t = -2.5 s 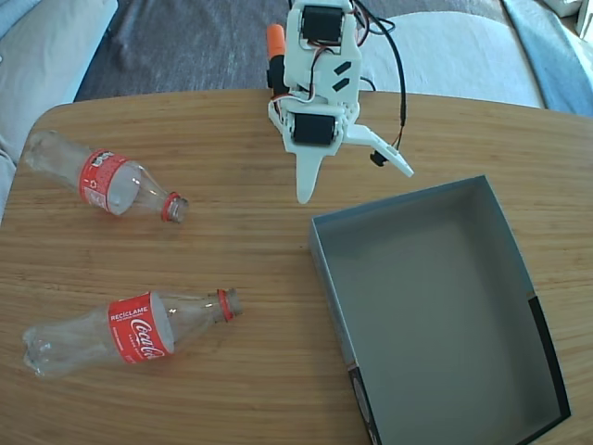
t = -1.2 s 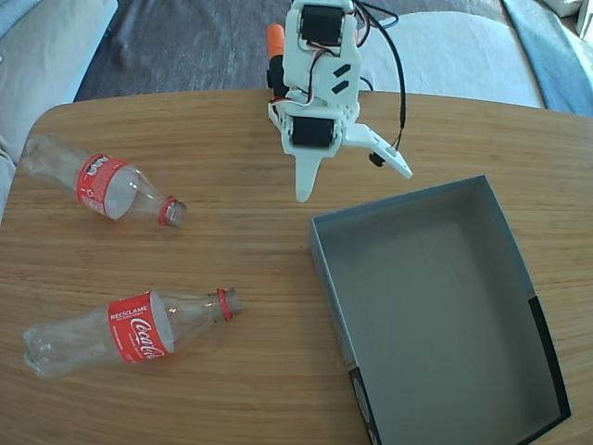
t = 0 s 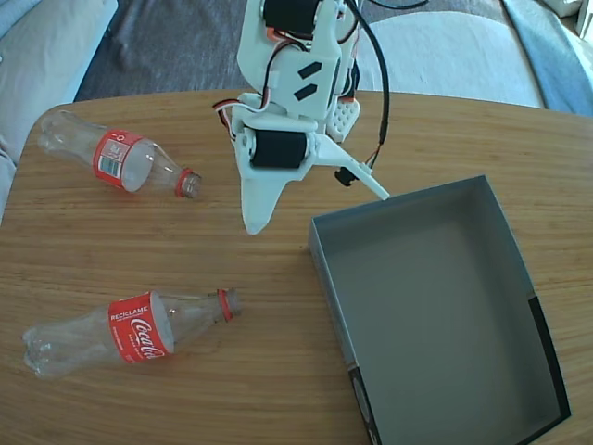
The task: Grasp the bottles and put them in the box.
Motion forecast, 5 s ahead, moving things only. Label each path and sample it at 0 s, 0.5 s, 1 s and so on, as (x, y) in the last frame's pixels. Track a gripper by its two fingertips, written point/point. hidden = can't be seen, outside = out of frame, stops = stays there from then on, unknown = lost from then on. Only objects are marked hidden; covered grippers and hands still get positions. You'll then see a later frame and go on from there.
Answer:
clear Coca-Cola bottle with red label: (117, 156) (112, 163) (107, 170) (101, 179) (94, 192) (98, 184) (102, 178) (102, 178) (101, 180) (98, 184) (95, 188)
gripper: (253, 230)/(253, 230) (254, 235)/(254, 235) (244, 224)/(263, 258) (230, 227)/(249, 273) (223, 255)/(242, 304) (219, 276)/(236, 325) (209, 290)/(224, 338) (197, 297)/(209, 344) (203, 300)/(217, 348) (211, 307)/(226, 353) (210, 306)/(218, 328)

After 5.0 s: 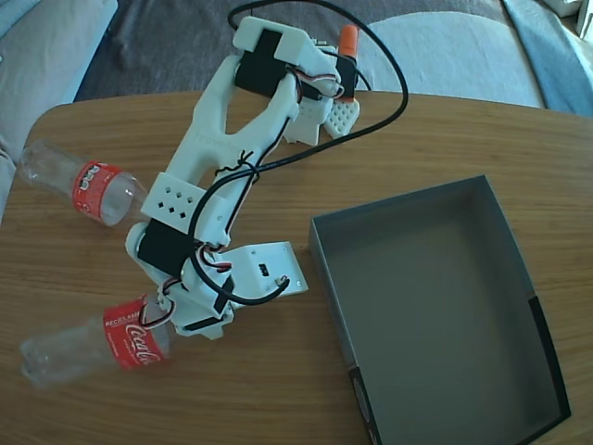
clear Coca-Cola bottle with red label: (123, 338) (119, 347) (114, 365) (105, 397) (246, 421) (374, 390) (423, 347) (423, 331) (420, 334) (426, 342) (421, 345)
clear Coca-Cola bottle with red label: (95, 188) (99, 182) (105, 174) (112, 163) (113, 161) (106, 172) (95, 188) (95, 189) (110, 165) (112, 163) (101, 180)
gripper: (210, 306)/(218, 328) (210, 306)/(216, 323) (209, 315)/(216, 333) (210, 323)/(224, 340) (286, 334)/(308, 346) (384, 291)/(408, 295) (388, 241)/(409, 240) (379, 227)/(398, 224) (377, 233)/(395, 230) (381, 248)/(399, 244) (382, 253)/(401, 250)

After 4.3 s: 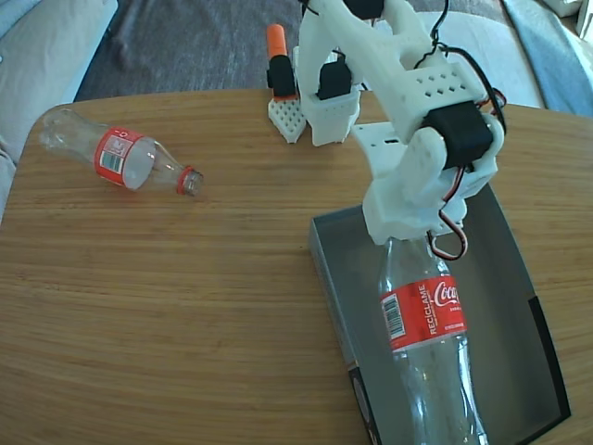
clear Coca-Cola bottle with red label: (428, 340) (424, 345) (418, 345) stops
clear Coca-Cola bottle with red label: (119, 154) (104, 174) (96, 187) (99, 182) (112, 162) (112, 163) (102, 178) (94, 190) (98, 183) (106, 171) (109, 167)
gripper: (383, 244)/(401, 241) (380, 248)/(398, 245) (383, 253)/(424, 247) (380, 270)/(433, 269) (357, 301)/(413, 335) (260, 280)/(275, 336) (203, 236)/(190, 285) (182, 197)/(154, 241) (173, 177)/(135, 228) (181, 166)/(154, 221) (192, 157)/(161, 209)

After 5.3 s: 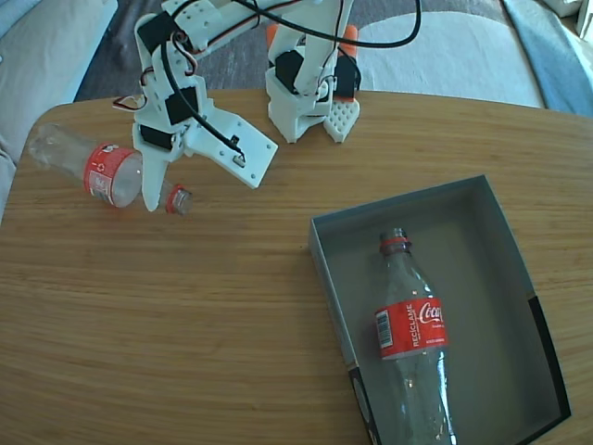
clear Coca-Cola bottle with red label: (107, 171) (96, 187) (93, 193) (103, 176) (112, 163) (114, 160) (111, 163) (109, 166) (112, 161) (108, 153) (98, 146)
gripper: (189, 160)/(157, 211) (189, 160)/(153, 210) (161, 172)/(121, 221) (152, 174)/(111, 221) (176, 169)/(138, 217) (186, 168)/(150, 215) (184, 170)/(147, 217) (183, 179)/(148, 225) (184, 183)/(158, 217) (182, 183)/(171, 197) (168, 186)/(157, 200)

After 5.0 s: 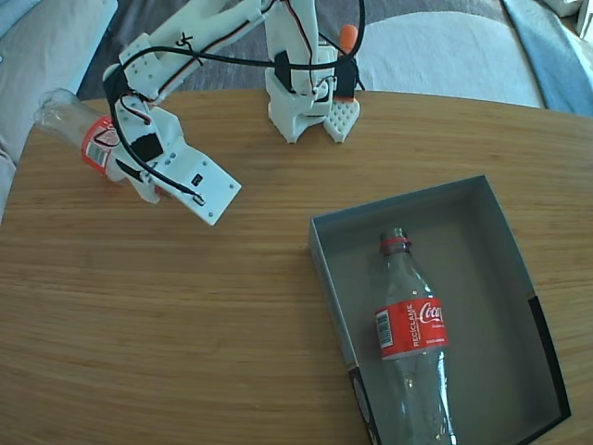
clear Coca-Cola bottle with red label: (103, 145) (45, 156) (69, 273) (264, 360) (454, 354) (525, 325) (513, 323) (501, 317) (511, 307) (515, 307) (499, 316)
gripper: (173, 185)/(162, 199) (119, 206)/(109, 219) (208, 286)/(210, 305) (384, 303)/(403, 317) (507, 246)/(528, 249) (508, 223)/(524, 219) (451, 239)/(469, 236) (441, 232)/(458, 229) (446, 219)/(461, 215) (453, 226)/(468, 221) (453, 226)/(484, 221)

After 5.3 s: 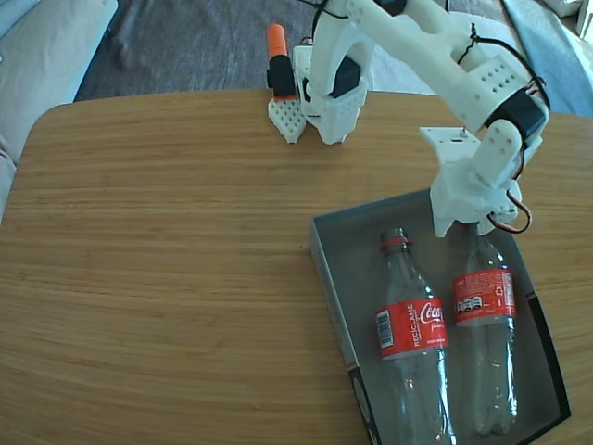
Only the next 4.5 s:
gripper: (442, 236)/(474, 234) (402, 276)/(410, 277) (328, 287)/(332, 290) (274, 297)/(275, 302) (204, 266)/(202, 269) (222, 240)/(221, 243) (273, 236)/(274, 238) (294, 213)/(294, 215) (297, 205)/(298, 207) (296, 203)/(297, 205)

